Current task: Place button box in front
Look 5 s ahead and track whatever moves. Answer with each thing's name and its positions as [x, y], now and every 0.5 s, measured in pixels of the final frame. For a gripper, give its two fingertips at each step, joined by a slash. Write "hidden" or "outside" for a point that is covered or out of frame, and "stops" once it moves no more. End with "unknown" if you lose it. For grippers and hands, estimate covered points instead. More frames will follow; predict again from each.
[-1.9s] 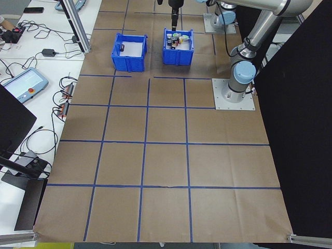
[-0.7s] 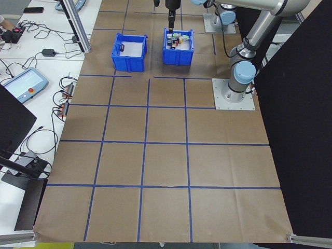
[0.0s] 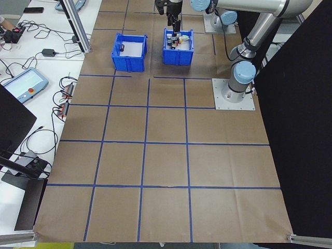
blue bin with one dark part: [129, 52] [129, 52] [129, 52] [129, 52] [129, 52] [129, 52] [129, 52] [129, 52] [129, 52] [128, 49] [123, 41]
robot's left gripper: [174, 36]/[169, 27] [190, 35]/[177, 29] [199, 36]/[186, 35] [200, 36]/[186, 37] [196, 36]/[184, 37] [195, 42]/[183, 42] [196, 43]/[185, 44] [193, 46]/[190, 46] [190, 45]/[190, 45] [188, 42]/[188, 42] [188, 41]/[188, 41]
robot's right gripper: outside outside [173, 2]/outside [170, 1]/outside [160, 6]/[149, 2] [147, 18]/[134, 15] [145, 41]/[132, 39] [149, 48]/[136, 48] [149, 52]/[140, 51] [143, 48]/[143, 48] [140, 43]/[140, 43]

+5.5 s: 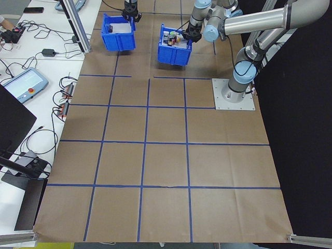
blue bin of coloured buttons: [175, 46] [156, 44] [137, 43] [120, 41] [118, 41] [118, 41] stops
blue bin with one dark part: [119, 33] hidden hidden hidden [153, 2] [158, 2] [166, 2] [170, 9] [173, 19] [175, 28] [175, 34]
robot's left gripper: [188, 44]/[188, 44] [178, 49]/[178, 49] [155, 47]/[155, 47] [135, 39]/[135, 39] [133, 38]/[132, 38] [139, 37]/[126, 35] [140, 34]/[127, 31] [141, 36]/[128, 32] [138, 47]/[129, 37] [141, 46]/[138, 36] [156, 42]/[157, 31]
robot's right gripper: [133, 27]/[133, 27] [133, 6]/[133, 6] outside outside outside outside outside [180, 5]/[180, 5] [185, 12]/[185, 12] [187, 23]/[187, 23] [187, 30]/[186, 30]

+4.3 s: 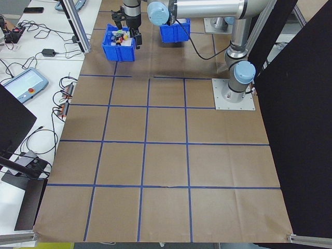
blue bin with one dark part: [175, 26] [175, 32] [174, 38] [174, 42] stops
robot's left gripper: [138, 48]/[133, 38] [152, 42]/[152, 31] [158, 44]/[158, 33] [159, 43]/[161, 33] [160, 39]/[162, 30] [160, 39]/[163, 29] [160, 39]/[163, 29] [160, 39]/[163, 29] [161, 39]/[163, 30] [159, 40]/[162, 30] [158, 40]/[160, 30]
robot's right gripper: [187, 19]/[187, 18] [186, 29]/[186, 29] [187, 32]/[185, 32] [193, 34]/[181, 32] [191, 32]/[179, 30] [180, 19]/[168, 15] [163, 2]/outside outside outside outside outside

